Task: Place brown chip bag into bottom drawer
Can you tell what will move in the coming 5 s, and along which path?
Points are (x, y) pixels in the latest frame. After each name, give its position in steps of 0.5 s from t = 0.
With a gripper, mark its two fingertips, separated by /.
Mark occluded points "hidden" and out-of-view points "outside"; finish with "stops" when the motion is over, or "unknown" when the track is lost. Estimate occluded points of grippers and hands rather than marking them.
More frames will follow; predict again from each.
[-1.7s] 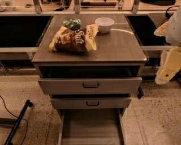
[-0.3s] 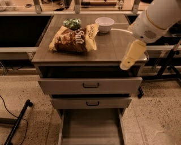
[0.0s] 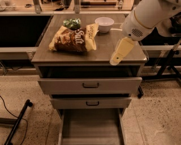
brown chip bag: (74, 39) (74, 39) (74, 39) (74, 39) (74, 39) (74, 39) (74, 39) (74, 40) (74, 41) (75, 42) (77, 44)
robot gripper: (113, 63)/(121, 27) (108, 60)/(116, 26) (102, 56)/(108, 25) (94, 53)/(99, 24) (88, 52)/(91, 25) (82, 52)/(85, 25) (78, 53)/(81, 27) (76, 54)/(78, 31) (75, 50)/(76, 39) (75, 47)/(76, 41) (77, 45)/(77, 40)

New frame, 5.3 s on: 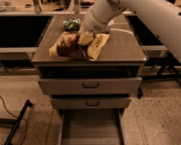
brown chip bag: (78, 46) (77, 46) (77, 51) (75, 61) (73, 72) (75, 81) (77, 86) (78, 89) (82, 96) (85, 104) (85, 109)
robot gripper: (79, 43)/(78, 38) (78, 43)/(77, 38) (77, 48)/(76, 42) (75, 58)/(74, 52) (74, 69)/(74, 63) (77, 80)/(77, 74) (78, 85)/(78, 79) (80, 88)/(80, 82) (85, 95)/(85, 89) (87, 102)/(87, 97) (88, 107)/(88, 102)

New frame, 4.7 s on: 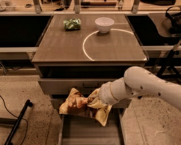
brown chip bag: (86, 106) (85, 110) (85, 113) (87, 116) (89, 120) (89, 123) (89, 124) (89, 125) (90, 126) (90, 127) (90, 128)
robot gripper: (88, 105)/(88, 99) (88, 109)/(88, 103) (88, 112)/(88, 107) (89, 115)/(89, 110) (91, 119)/(91, 114) (91, 122)/(91, 117) (91, 123)/(91, 119) (91, 124)/(91, 120) (91, 125)/(91, 121) (91, 126)/(91, 122) (90, 127)/(90, 123)

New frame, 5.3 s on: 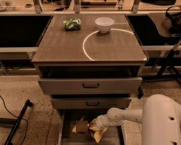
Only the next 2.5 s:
brown chip bag: (89, 129) (87, 129) (85, 130) (83, 130) (83, 131) (83, 133)
robot gripper: (90, 128)/(90, 124) (87, 129)/(88, 125) (85, 129)/(85, 126) (83, 130)/(84, 126) (82, 130)/(83, 126) (83, 134)/(84, 123)

